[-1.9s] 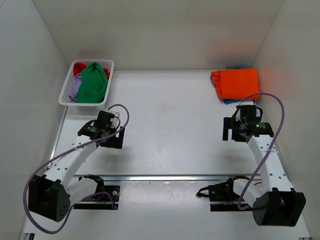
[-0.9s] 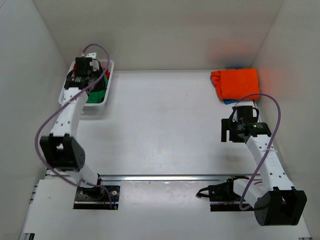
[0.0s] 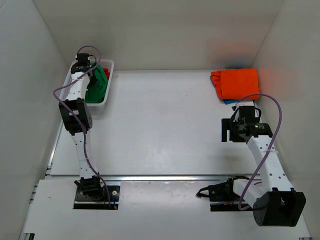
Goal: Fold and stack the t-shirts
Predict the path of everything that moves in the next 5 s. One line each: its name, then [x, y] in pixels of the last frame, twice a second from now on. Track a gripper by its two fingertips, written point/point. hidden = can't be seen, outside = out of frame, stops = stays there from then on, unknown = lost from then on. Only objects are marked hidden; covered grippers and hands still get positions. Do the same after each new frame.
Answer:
green t-shirt: [94, 84] [116, 90] [140, 111] [157, 146] [157, 146] [157, 145] [159, 140] [168, 120] [178, 121] [174, 123] [170, 123]
robot's left gripper: [92, 85]/[92, 85] [103, 37]/[104, 36] [139, 89]/[140, 89] [129, 133]/[135, 131] [126, 139]/[131, 138] [125, 138]/[132, 136] [135, 139]/[135, 139] [114, 92]/[114, 92] [120, 102]/[120, 102] [124, 101]/[131, 97] [126, 132]/[135, 128]
robot's right gripper: [223, 139]/[238, 139] [225, 138]/[239, 139] [222, 138]/[237, 138] [179, 155]/[188, 152] [151, 170]/[160, 163] [159, 166]/[159, 166] [166, 158]/[166, 158] [239, 99]/[239, 99] [245, 101]/[245, 101] [213, 79]/[224, 80] [187, 132]/[197, 132]

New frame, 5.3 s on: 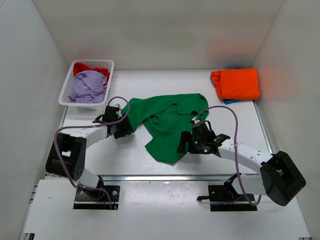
green t-shirt: [170, 123] [171, 119] [164, 119] [149, 126] [159, 130] [159, 130] [159, 130] [167, 117] [175, 102] [167, 107] [169, 87]
robot's left gripper: [125, 135]/[134, 131] [130, 128]/[130, 128] [117, 86]/[117, 86] [110, 61]/[110, 61] [129, 102]/[134, 100] [126, 146]/[134, 143] [123, 151]/[132, 149] [128, 134]/[128, 134] [93, 56]/[93, 56] [112, 68]/[112, 68] [103, 46]/[103, 46]
robot's right gripper: [178, 151]/[188, 152] [173, 153]/[173, 153] [202, 126]/[202, 126] [223, 117]/[223, 117] [215, 129]/[215, 129] [211, 138]/[211, 138] [210, 137]/[210, 137] [214, 125]/[214, 125] [253, 89]/[253, 89] [230, 70]/[230, 70] [229, 41]/[229, 41]

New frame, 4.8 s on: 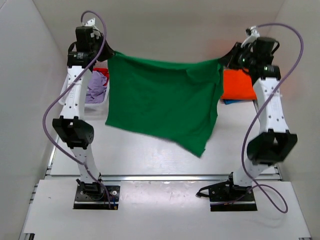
green t-shirt: [166, 99] [177, 62] [166, 109] [165, 121] [165, 121] [165, 121] [164, 115] [165, 111] stops
robot's left gripper: [114, 51]/[114, 51] [109, 53]/[109, 53] [121, 138]/[121, 138] [118, 144]/[118, 144] [114, 146]/[114, 146] [113, 142]/[113, 142] [113, 138]/[113, 138] [115, 130]/[116, 130] [114, 126]/[115, 126] [113, 123]/[116, 120] [110, 122]/[115, 119]
robot's right gripper: [220, 59]/[220, 59] [235, 62]/[235, 62] [209, 137]/[209, 137] [210, 147]/[210, 147] [210, 150]/[210, 150] [209, 143]/[209, 143] [208, 130]/[208, 130] [208, 117]/[208, 117] [205, 113]/[205, 113] [204, 110]/[205, 111] [208, 114]/[213, 115]

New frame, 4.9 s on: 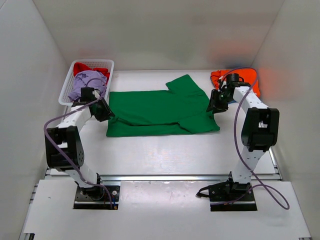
robot's left gripper: [110, 118]/[115, 115] [109, 128]/[116, 124] [114, 130]/[118, 128] [113, 130]/[114, 129] [108, 131]/[113, 128] [106, 128]/[112, 126] [107, 127]/[112, 125] [108, 126]/[111, 125] [108, 127]/[111, 126] [109, 128]/[109, 128] [108, 131]/[108, 131]
robot's right gripper: [208, 112]/[212, 113] [207, 115]/[213, 116] [203, 120]/[203, 120] [203, 112]/[203, 112] [202, 113]/[202, 113] [203, 114]/[203, 114] [202, 114]/[202, 114] [202, 115]/[202, 115] stops

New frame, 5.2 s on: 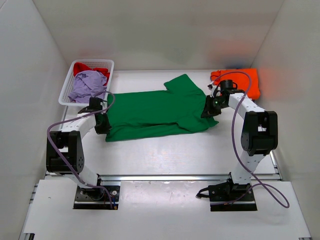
green t-shirt: [162, 111] [162, 111] [162, 112] [162, 112] [163, 117] [166, 127] [166, 127] [167, 128] [169, 131] stops
robot's left gripper: [108, 133]/[108, 133] [105, 136]/[105, 136] [102, 128]/[107, 127] [118, 131]/[122, 130] [116, 138]/[120, 138] [115, 144]/[119, 143] [115, 141]/[119, 140] [119, 148]/[121, 148] [121, 153]/[123, 153] [114, 130]/[124, 130] [116, 113]/[124, 113]
robot's right gripper: [202, 117]/[202, 117] [203, 116]/[203, 116] [208, 116]/[211, 116] [199, 116]/[199, 116] [196, 140]/[196, 140] [205, 154]/[205, 154] [202, 142]/[202, 142] [202, 149]/[202, 149] [207, 154]/[207, 154] [206, 131]/[206, 131] [201, 115]/[202, 116]

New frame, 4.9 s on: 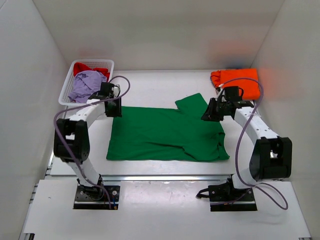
green t-shirt: [169, 132] [169, 132] [169, 132] [168, 132] [168, 132] [167, 131] [166, 135] [166, 141] stops
robot's left gripper: [116, 116]/[122, 116] [114, 111]/[124, 110] [113, 109]/[123, 108] [118, 108]/[118, 108] [119, 108]/[120, 108] [120, 108]/[120, 108] [116, 110]/[117, 110] [111, 125]/[112, 125] [110, 128]/[111, 128] [107, 133]/[114, 133] [120, 131]/[121, 131]
robot's right gripper: [202, 119]/[203, 119] [199, 114]/[200, 115] [199, 107]/[201, 107] [201, 99]/[205, 100] [202, 102]/[202, 102] [202, 102]/[202, 102] [206, 111]/[206, 111] [212, 125]/[212, 125] [213, 133]/[213, 133] [218, 138]/[219, 138] [209, 138]/[209, 138]

